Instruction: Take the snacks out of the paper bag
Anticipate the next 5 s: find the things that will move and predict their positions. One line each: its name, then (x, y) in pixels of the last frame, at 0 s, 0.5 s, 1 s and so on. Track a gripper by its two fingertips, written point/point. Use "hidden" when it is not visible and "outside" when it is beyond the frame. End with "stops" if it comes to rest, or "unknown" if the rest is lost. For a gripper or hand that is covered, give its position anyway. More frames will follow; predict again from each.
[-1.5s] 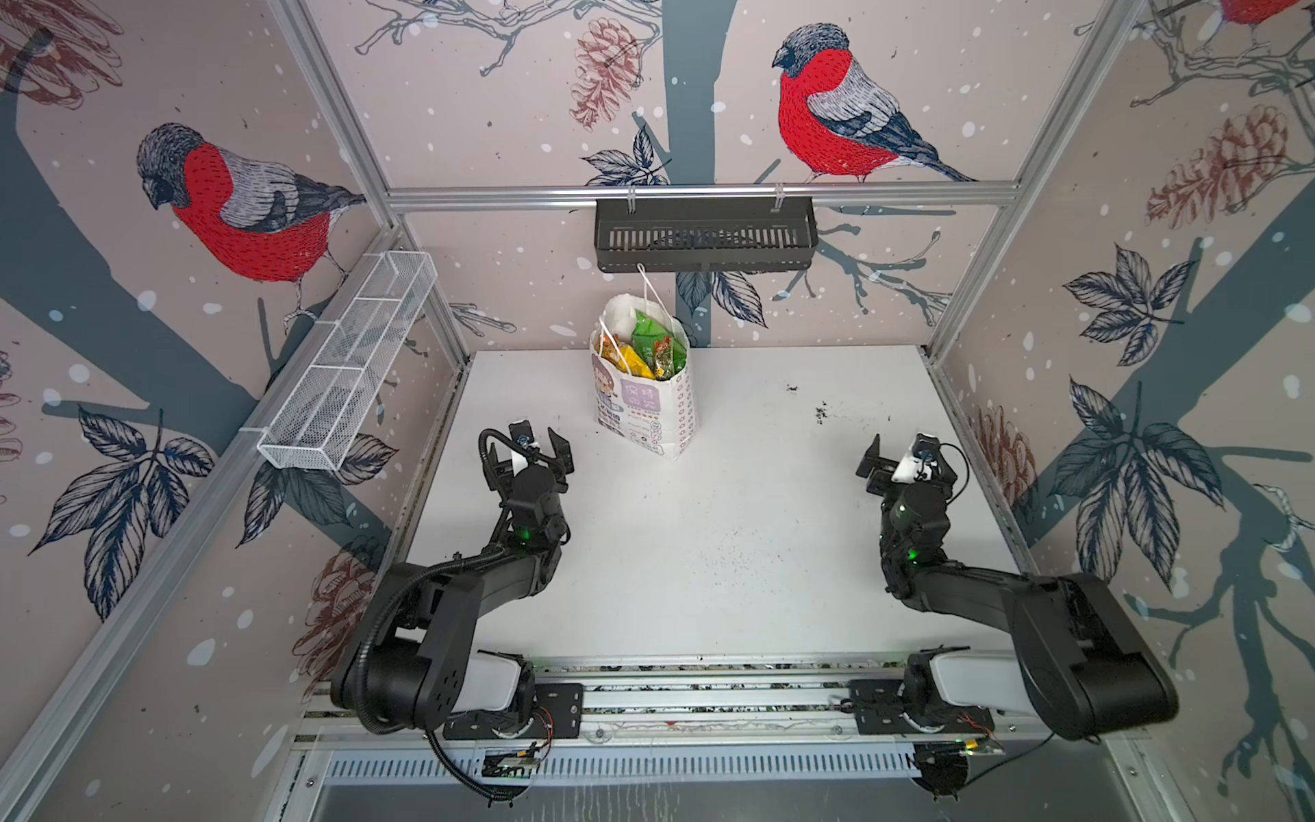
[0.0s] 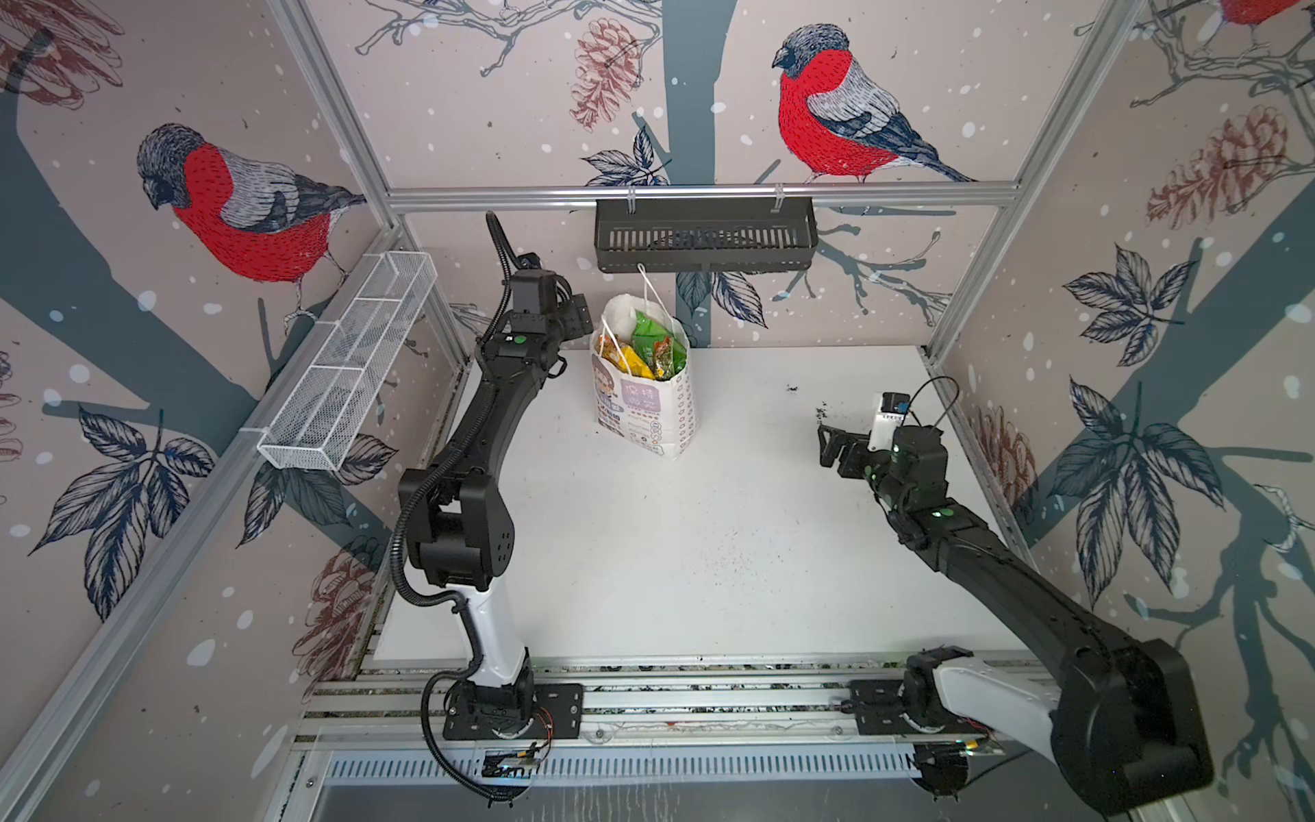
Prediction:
robot's left gripper: (539, 316)/(582, 305) (562, 321)/(604, 316) (572, 322)/(606, 319) (582, 323)/(603, 322) (590, 320)/(591, 320) (593, 332)/(595, 332) (590, 346)/(592, 346) (560, 328)/(609, 319) (566, 337)/(597, 331) (582, 335)/(584, 335) (582, 334)/(584, 334)
robot's right gripper: (820, 428)/(868, 434) (815, 429)/(861, 436) (817, 434)/(863, 441) (826, 435)/(874, 443) (829, 435)/(878, 443) (824, 432)/(873, 439) (781, 409)/(828, 407) (735, 394)/(780, 387) (741, 399)/(787, 391) (753, 405)/(801, 398) (751, 404)/(798, 397)

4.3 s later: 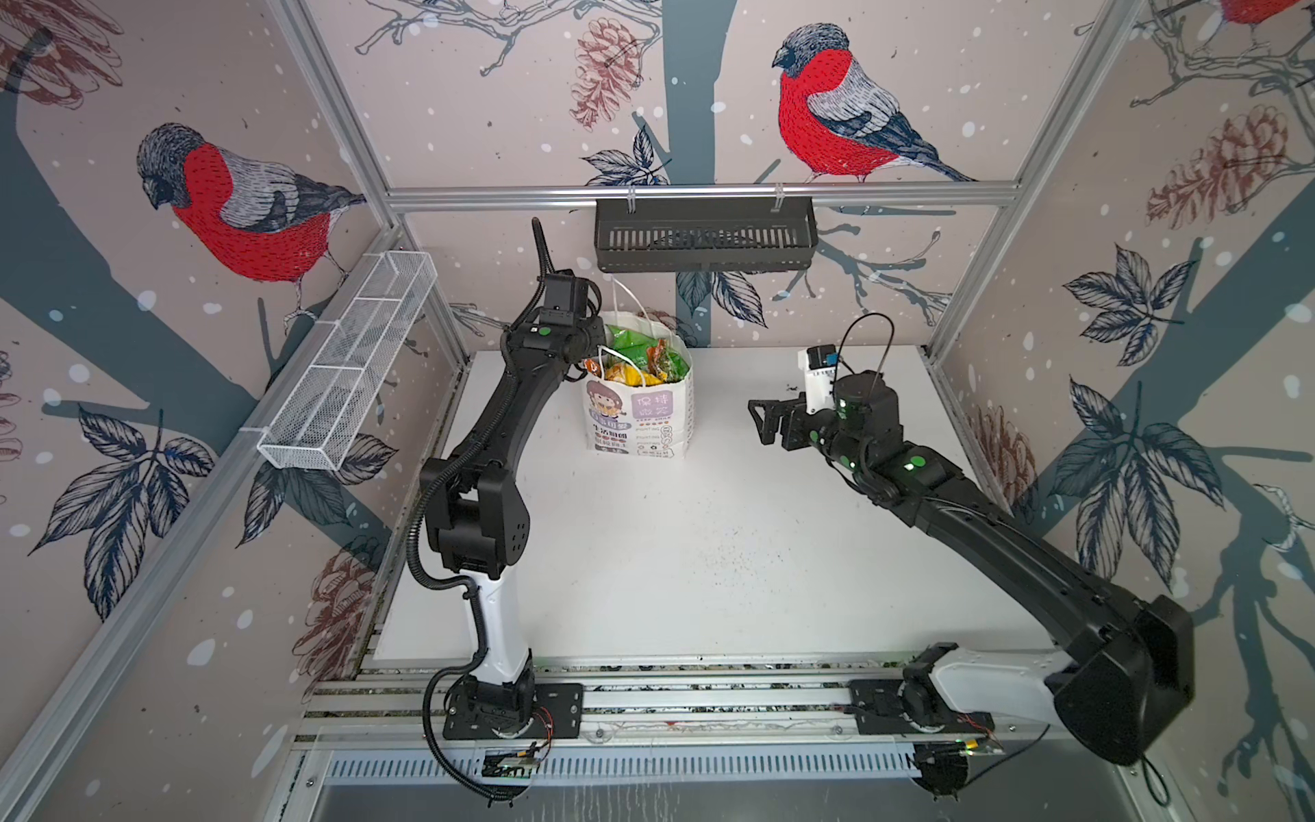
robot's left gripper: (583, 336)/(586, 336) (581, 335)/(583, 335) (584, 322)/(585, 321) (582, 314)/(584, 314) (565, 306)/(566, 306) (569, 314)/(571, 314) (564, 322)/(579, 320) (563, 354)/(597, 349) (577, 357)/(597, 355) (586, 351)/(589, 351) (587, 349)/(589, 349)

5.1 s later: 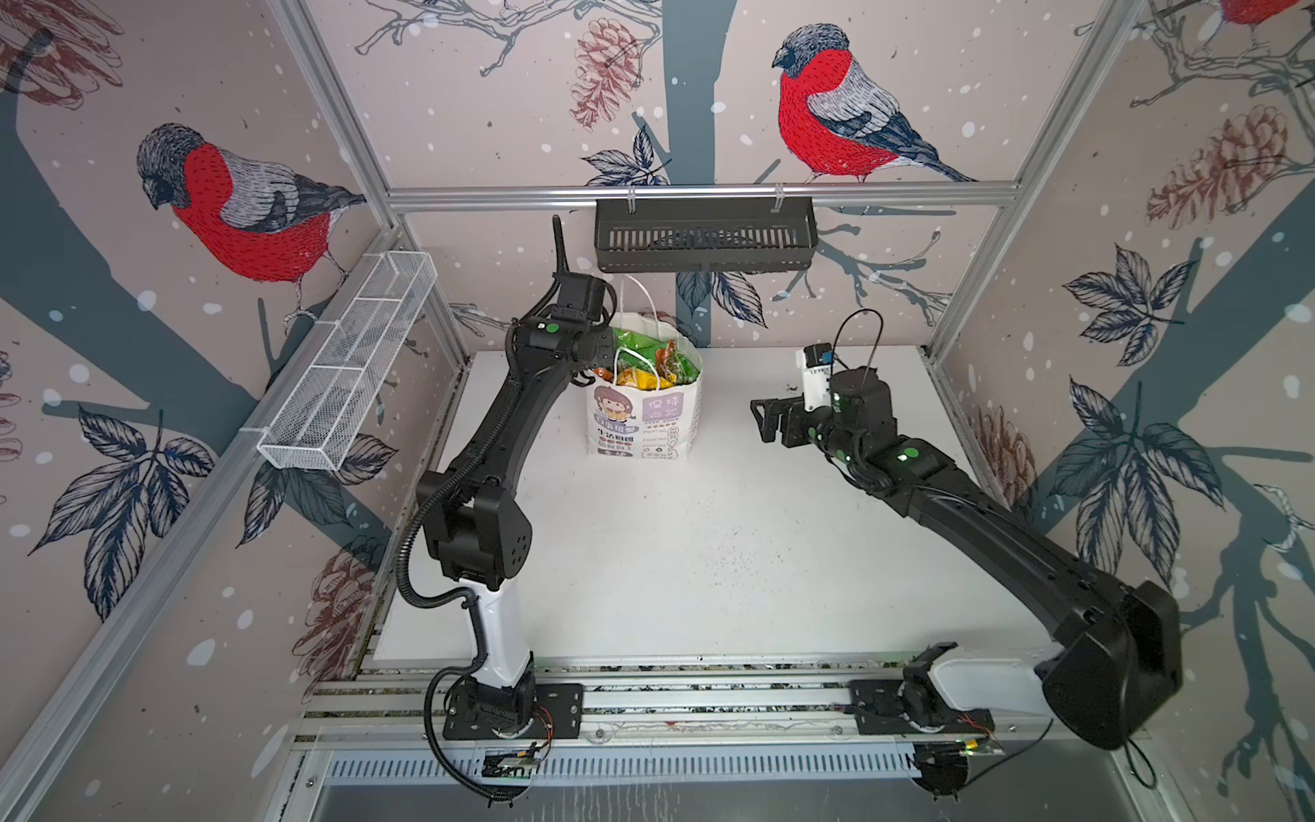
white paper bag: (643, 390) (642, 397) (641, 405) (639, 408) (635, 407) (635, 407) (635, 407) (634, 408) (645, 420) (656, 438) (669, 442)
small green and orange snack packet: (666, 364) (664, 371) (662, 374) (657, 375) (653, 372) (653, 372) (653, 372) (654, 372) (670, 388) (687, 418) (701, 430)
yellow snack packet: (643, 380) (643, 391) (651, 397) (654, 393) (651, 390) (651, 390) (651, 390) (651, 389) (666, 413) (687, 446) (701, 466)
large bright green snack packet: (643, 351) (639, 360) (635, 368) (628, 371) (624, 370) (623, 370) (622, 370) (622, 373) (638, 386) (658, 409) (678, 419)
robot's left gripper: (586, 349)/(589, 349) (581, 367)/(583, 367) (581, 381)/(583, 381) (588, 385)/(591, 384) (545, 358)/(585, 354) (567, 315)/(606, 315) (579, 336)/(612, 339) (603, 343)/(606, 343) (613, 356)/(615, 356) (623, 384)/(625, 384) (644, 388)/(646, 388)
robot's right gripper: (753, 404)/(801, 397) (754, 407)/(802, 400) (755, 410)/(803, 404) (751, 413)/(798, 405) (750, 412)/(797, 405) (753, 418)/(800, 409) (761, 416)/(809, 408) (765, 416)/(813, 409) (766, 415)/(814, 409) (758, 418)/(805, 409) (736, 432)/(777, 418)

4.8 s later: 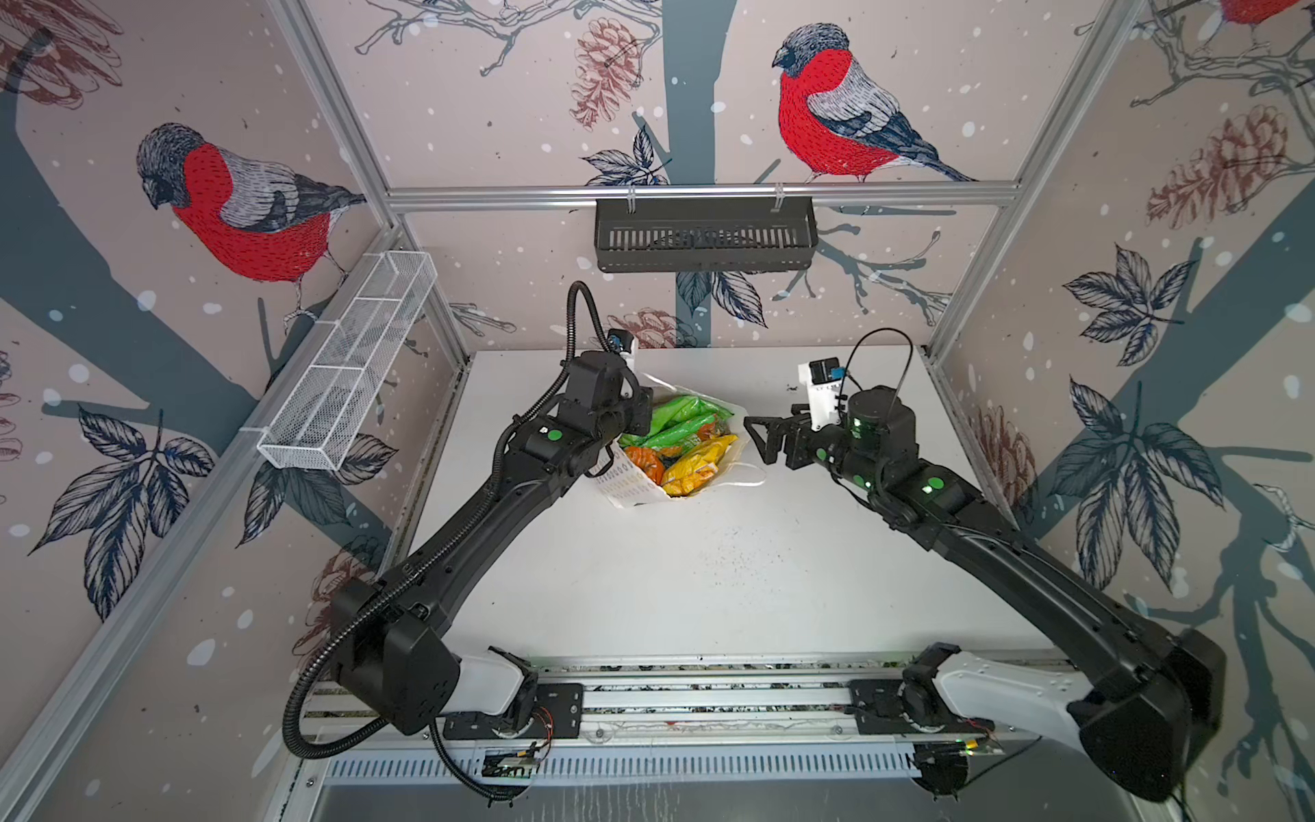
small green and orange snack packet: (699, 429) (705, 432) (705, 432) (705, 432) (706, 432) (707, 434) (715, 421) (768, 378) (832, 376) (844, 419) (830, 450)
robot's right gripper: (745, 421)/(790, 410) (723, 437)/(763, 422) (711, 444)/(744, 431) (713, 437)/(737, 428) (707, 433)/(727, 426) (715, 428)/(719, 427) (733, 414)/(734, 413) (799, 374)/(801, 374) (857, 376)/(859, 377) (866, 418)/(868, 418) (850, 446)/(852, 447)

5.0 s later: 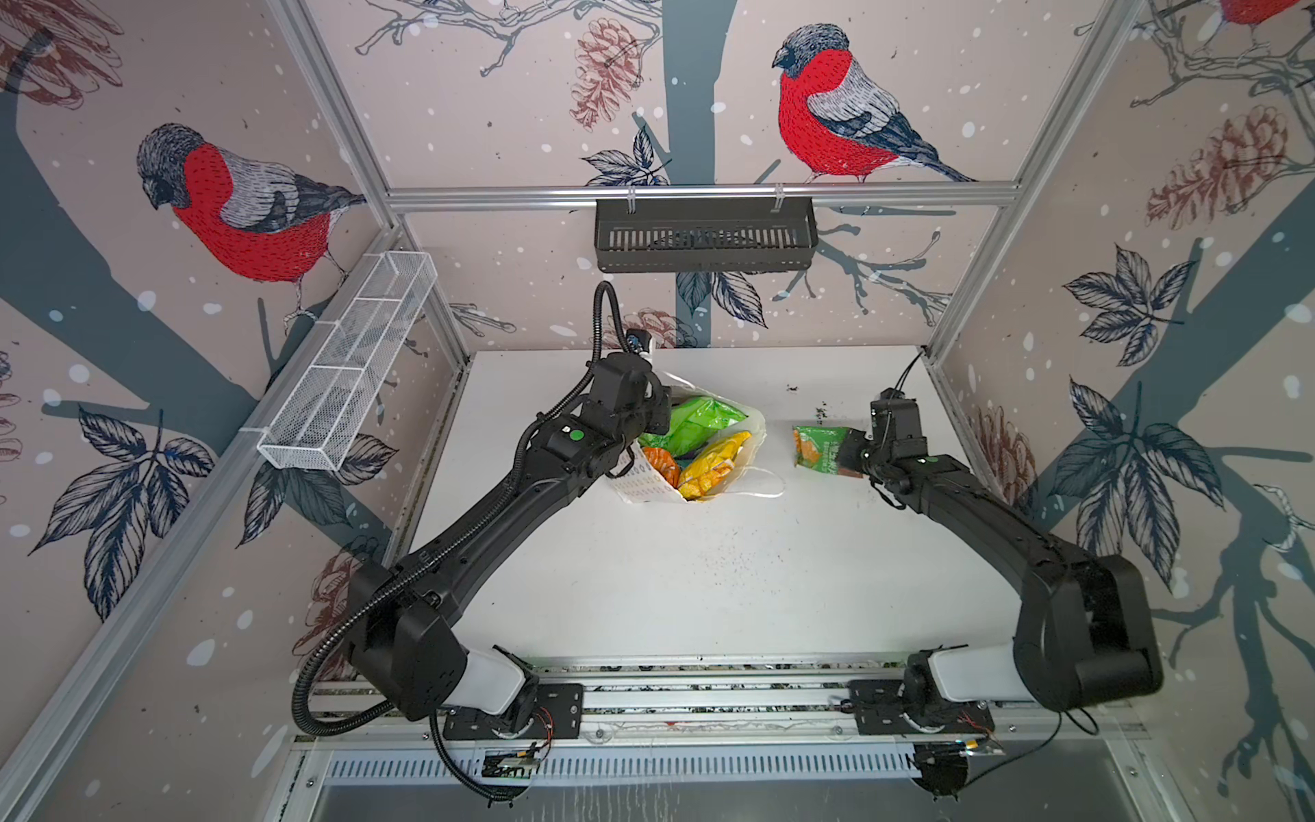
yellow snack packet: (713, 464) (715, 466) (715, 466) (715, 468) (715, 467) (715, 466) (715, 466) (715, 466) (715, 466) (717, 464) (761, 419)
robot's right gripper: (850, 446)/(852, 447) (829, 443)/(870, 458) (805, 410)/(852, 419) (760, 422)/(801, 412) (733, 449)/(763, 432) (717, 465)/(741, 451) (720, 471)/(740, 460) (723, 472)/(738, 463) (722, 470)/(731, 464) (724, 464)/(725, 463) (770, 422)/(771, 421)

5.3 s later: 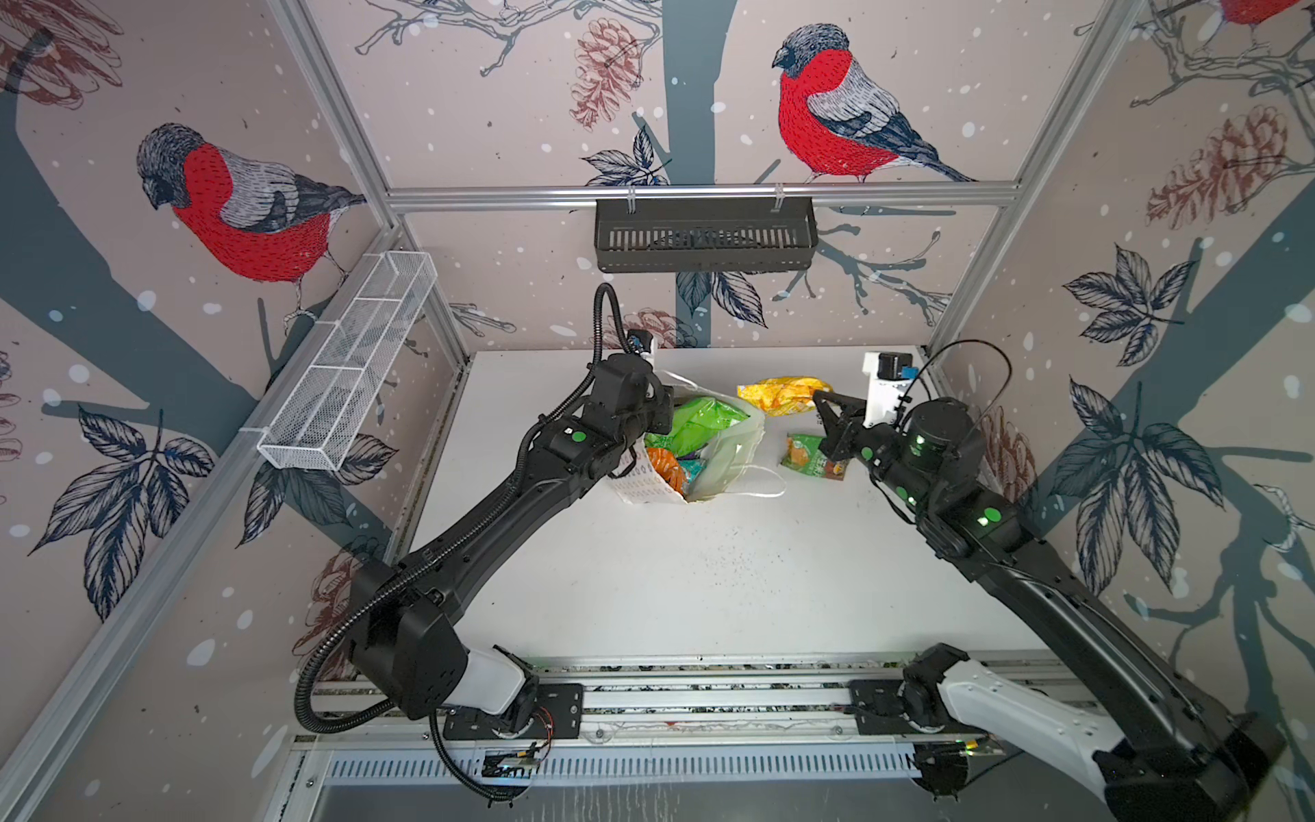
small green and orange snack packet: (818, 456) (818, 456) (818, 456) (818, 456) (813, 469) (804, 494) (799, 506) stops
yellow snack packet: (785, 395) (847, 388) (844, 403) (838, 427) (836, 446) (832, 464) stops
robot's right gripper: (816, 393)/(818, 393) (863, 378)/(865, 378) (850, 396)/(851, 396) (839, 418)/(840, 418) (822, 419)/(851, 426) (808, 405)/(846, 410) (754, 424)/(783, 415) (727, 435)/(756, 424) (700, 446)/(730, 434) (687, 443)/(714, 435) (680, 432)/(715, 429)

